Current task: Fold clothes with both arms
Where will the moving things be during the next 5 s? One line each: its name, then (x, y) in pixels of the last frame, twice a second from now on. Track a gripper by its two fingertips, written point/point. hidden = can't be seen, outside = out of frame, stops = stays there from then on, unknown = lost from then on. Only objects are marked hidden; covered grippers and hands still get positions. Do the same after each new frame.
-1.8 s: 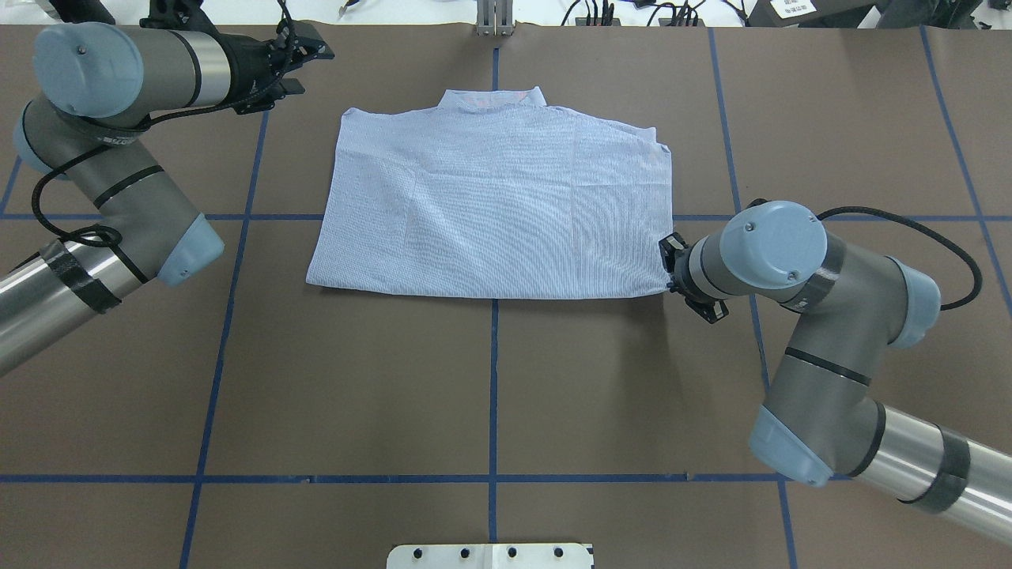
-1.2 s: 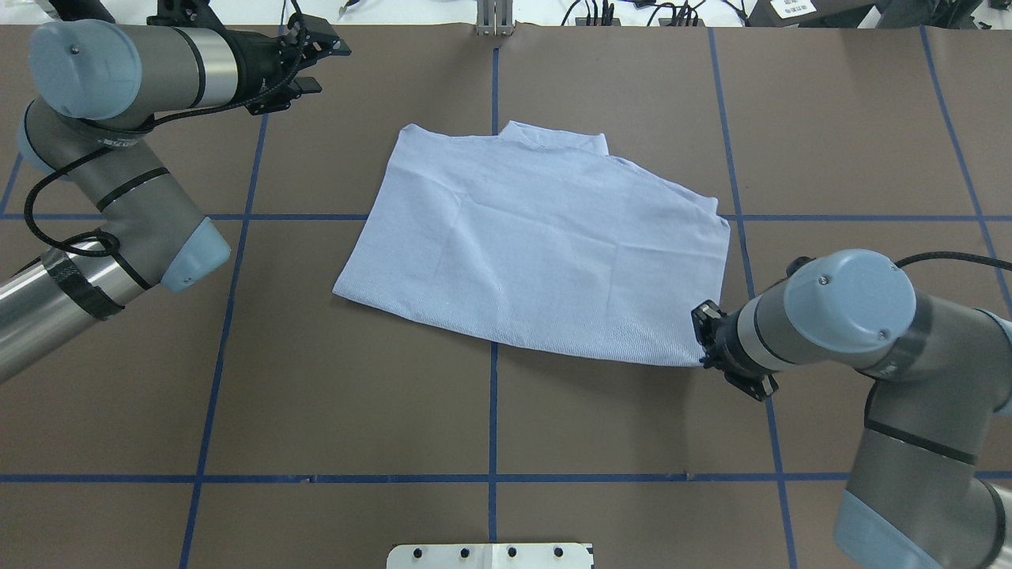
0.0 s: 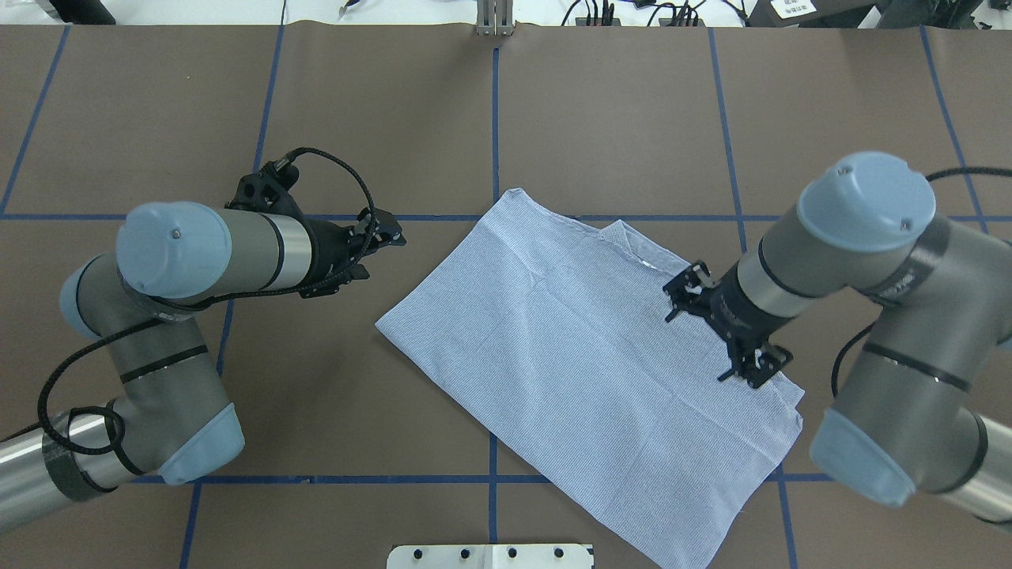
light blue striped shirt: (602, 373) (602, 373) (602, 373) (602, 373) (602, 373) (600, 371) (567, 335) (533, 299) (501, 264) (496, 257) (495, 254)
robot's left gripper: (369, 270)/(403, 240) (365, 309)/(401, 288) (370, 331)/(403, 314) (376, 336)/(404, 323) (379, 335)/(401, 325) (388, 317)/(388, 317) (377, 231)/(378, 231) (390, 141)/(390, 141) (386, 95)/(387, 95) (392, 75)/(394, 74) (356, 46)/(386, 39)
robot's right gripper: (674, 323)/(722, 377) (708, 218)/(760, 259) (719, 192)/(772, 228) (720, 191)/(773, 227) (722, 192)/(774, 228) (723, 193)/(776, 229) (722, 193)/(774, 228) (714, 190)/(766, 226) (696, 188)/(749, 224) (679, 192)/(732, 227) (646, 212)/(698, 248)

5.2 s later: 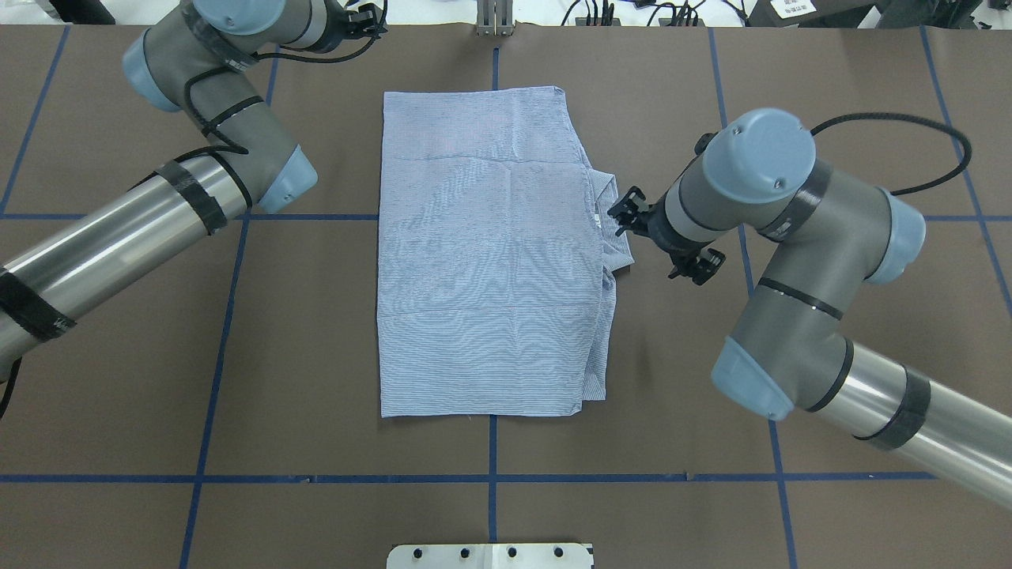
light blue striped shirt: (495, 254) (495, 254) (495, 254) (495, 254) (495, 254) (495, 254) (500, 268) (508, 287) (513, 298) stops
robot's left gripper: (334, 42)/(376, 33) (313, 63)/(357, 55) (313, 68)/(356, 58) (317, 68)/(360, 57) (320, 66)/(363, 55) (327, 71)/(370, 59) (351, 130)/(391, 112) (383, 276)/(419, 248) (399, 415)/(432, 388) (395, 456)/(426, 430) (395, 472)/(424, 450)
robot's right gripper: (621, 236)/(670, 274) (572, 309)/(610, 357) (562, 350)/(595, 400) (567, 357)/(600, 406) (580, 370)/(596, 394) (587, 381)/(588, 381) (596, 389)/(596, 390) (610, 429)/(610, 429) (615, 437)/(615, 437) stops

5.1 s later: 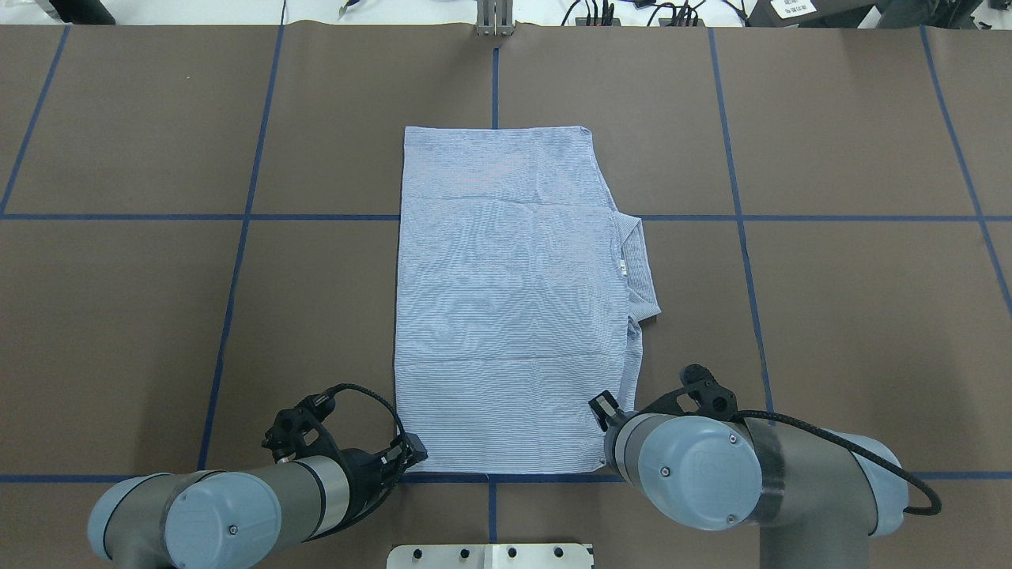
light blue striped shirt: (516, 303) (516, 304) (515, 308) (511, 300) (510, 274) (509, 254) (509, 247) (506, 233) (505, 227) stops
robot's left gripper: (396, 473)/(423, 451) (411, 463)/(411, 462) (402, 466)/(402, 465) (402, 410)/(403, 409) (391, 288)/(392, 287) (392, 208)/(393, 207) (392, 171)/(393, 171) (396, 157)/(396, 156) (372, 144)/(389, 131) (359, 135)/(389, 116) (308, 145)/(343, 141)
robot's right gripper: (614, 436)/(614, 437) (614, 436)/(614, 437) (624, 440)/(624, 441) (633, 370)/(633, 370) (622, 237)/(622, 237) (596, 172)/(597, 172) (578, 144)/(578, 144) (569, 137)/(570, 138) (562, 118)/(578, 136) (570, 91)/(608, 127) (651, 89)/(699, 117)

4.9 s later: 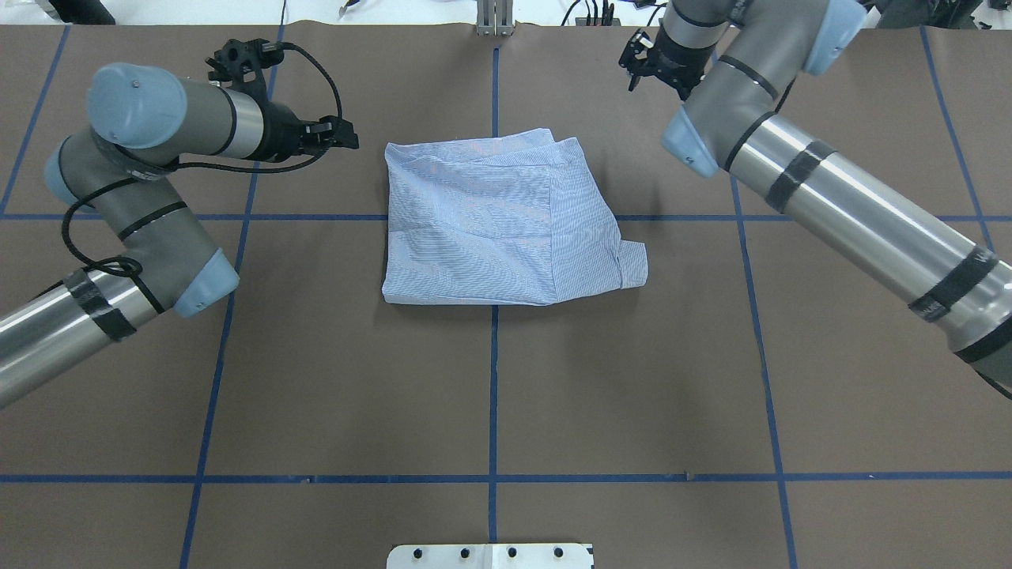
robot's left gripper: (319, 147)/(353, 141) (197, 119)/(234, 126) (33, 72)/(85, 99) outside outside outside outside outside outside outside outside
robot's right gripper: (638, 89)/(685, 118) (774, 78)/(828, 100) (950, 78)/(1010, 92) outside outside outside outside outside outside outside outside

